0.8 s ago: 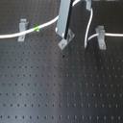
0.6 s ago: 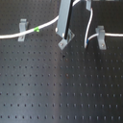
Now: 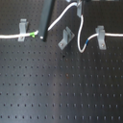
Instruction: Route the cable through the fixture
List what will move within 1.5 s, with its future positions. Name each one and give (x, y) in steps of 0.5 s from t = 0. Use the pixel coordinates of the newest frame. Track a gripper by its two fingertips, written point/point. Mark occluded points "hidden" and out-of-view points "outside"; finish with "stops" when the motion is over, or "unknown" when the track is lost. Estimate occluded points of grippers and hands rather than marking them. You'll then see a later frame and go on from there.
white cable: (65, 28) (64, 29) (63, 29) (62, 30)
robot gripper: (80, 17)/(83, 15) (77, 19)/(80, 17) (73, 20)/(76, 18) (68, 21)/(71, 20)

